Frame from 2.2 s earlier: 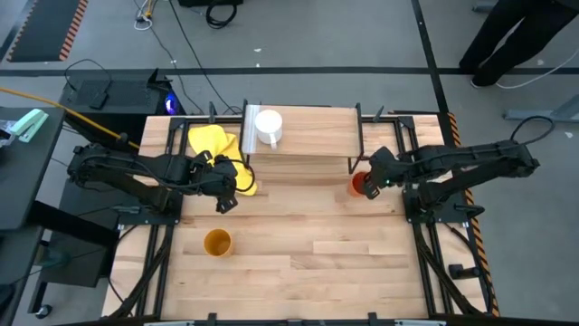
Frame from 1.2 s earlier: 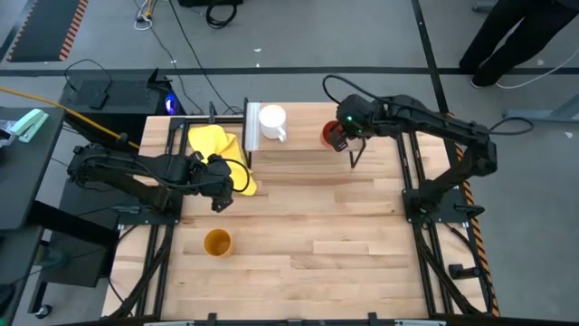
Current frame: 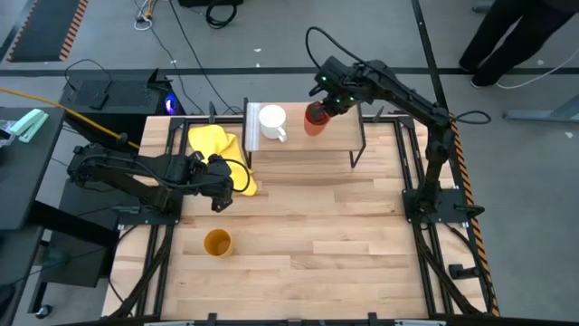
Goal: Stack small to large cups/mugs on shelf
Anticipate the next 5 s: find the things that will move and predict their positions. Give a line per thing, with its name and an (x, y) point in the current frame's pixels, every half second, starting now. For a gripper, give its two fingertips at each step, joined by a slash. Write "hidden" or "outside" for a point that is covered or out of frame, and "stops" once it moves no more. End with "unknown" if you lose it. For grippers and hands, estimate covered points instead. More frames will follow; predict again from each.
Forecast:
robot's left gripper: (221, 179)/(221, 179) (221, 179)/(221, 179) (221, 179)/(221, 179) (221, 179)/(221, 180) (221, 179)/(221, 179) (221, 179)/(221, 179) (221, 179)/(221, 179) (221, 179)/(222, 180) (220, 180)/(221, 181) (220, 187)/(221, 188) (217, 193)/(217, 194)
robot's right gripper: (327, 112)/(327, 112) (320, 116)/(320, 116) (320, 116)/(320, 116) (320, 116)/(320, 116) (320, 116)/(320, 116) (319, 117)/(319, 117) (316, 117)/(319, 116) (317, 111)/(320, 109) (333, 120)/(337, 117) (352, 164)/(355, 161) (350, 196)/(352, 193)

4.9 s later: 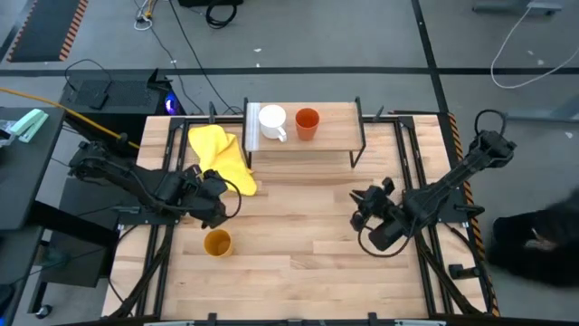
tall yellow cup: (218, 243) (218, 243) (218, 243) (218, 243) (218, 243) (218, 243) (218, 243) (219, 243) (219, 243) (223, 241) (230, 237)
robot's left gripper: (219, 193)/(220, 193) (196, 207)/(197, 209) (202, 227)/(203, 229) (204, 229)/(206, 232) (205, 228)/(208, 233) (207, 228)/(210, 233) (207, 228)/(211, 233) (209, 230)/(212, 235) (213, 231)/(214, 233) (217, 230)/(217, 231) (226, 224)/(226, 224)

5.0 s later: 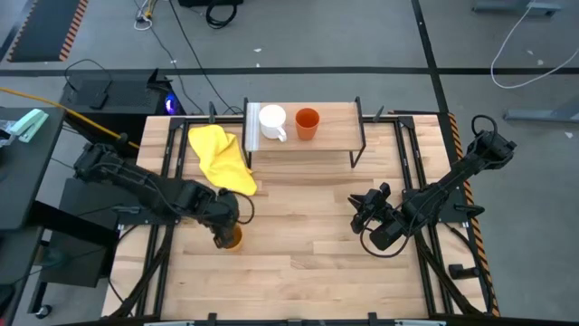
tall yellow cup: (230, 237) (245, 218) (261, 197) (278, 183) (292, 168) stops
robot's left gripper: (226, 224)/(226, 224) (241, 205)/(241, 205) (254, 184)/(254, 184) (276, 166)/(276, 166) (287, 155)/(287, 156) stops
robot's right gripper: (349, 199)/(351, 196) (349, 199)/(351, 196) (349, 190)/(351, 188) (355, 175)/(356, 175) (362, 170)/(363, 170) (358, 162)/(358, 162) (350, 160)/(350, 160) (356, 164)/(356, 164) (372, 157)/(372, 157) (388, 143)/(388, 143) (391, 132)/(391, 132)

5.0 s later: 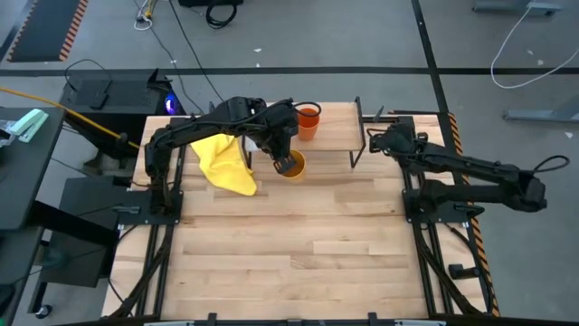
orange cup: (307, 124) (306, 124) (302, 124) (300, 125) (300, 125) (299, 125) (299, 125) (299, 125) (299, 125) (297, 126) (293, 126)
tall yellow cup: (292, 165) (291, 166) (290, 167) (291, 166) (301, 157) (315, 141) (322, 124) (320, 100) (313, 101) (312, 112) (308, 114)
wooden shelf: (304, 129) (302, 129) (298, 129) (296, 129) (296, 129) (296, 129) (296, 129) (296, 129) (296, 129) (293, 130) (289, 130)
robot's left gripper: (286, 153)/(286, 153) (286, 153)/(286, 153) (285, 153)/(285, 153) (286, 153)/(286, 153) (296, 145)/(296, 145) (304, 127)/(304, 127) (312, 113)/(312, 113) (306, 87)/(306, 87) (297, 89)/(297, 89) (301, 101)/(301, 101) (297, 103)/(297, 103)
robot's right gripper: (391, 132)/(391, 132) (384, 130)/(384, 130) (379, 130)/(379, 130) (379, 132)/(379, 132) (380, 145)/(380, 145) (379, 144)/(379, 144) (379, 145)/(379, 145) (379, 145)/(379, 145) (378, 141)/(378, 141) (371, 139)/(371, 139) (367, 134)/(367, 134)

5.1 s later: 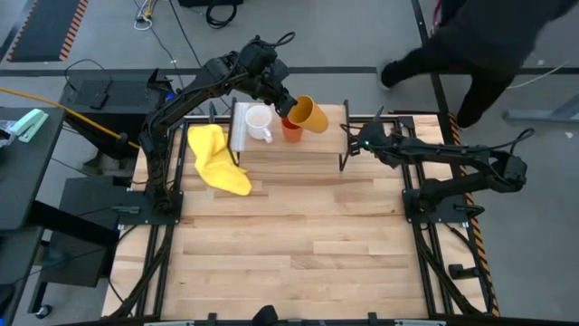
orange cup: (292, 126) (283, 126) (276, 126) stops
tall yellow cup: (308, 114) (305, 114) (303, 113) (300, 112) (302, 116) (304, 123) stops
wooden shelf: (289, 130) (280, 130) (273, 130) stops
white mug: (259, 123) (249, 123) (242, 123) stops
yellow cloth: (218, 160) (212, 160) (207, 160) stops
robot's left gripper: (297, 103)/(297, 103) (296, 103)/(296, 103) (294, 103)/(294, 103) (289, 100)/(289, 100) (289, 103)/(289, 103) (296, 112)/(296, 112) stops
robot's right gripper: (366, 134)/(366, 134) (355, 129)/(355, 129) (347, 128)/(347, 128) (347, 128)/(347, 128) (352, 133)/(352, 133) (353, 133)/(353, 133) (355, 131)/(355, 131) (362, 124)/(362, 124) (342, 122)/(342, 122) (331, 128)/(331, 128) (321, 132)/(321, 132)

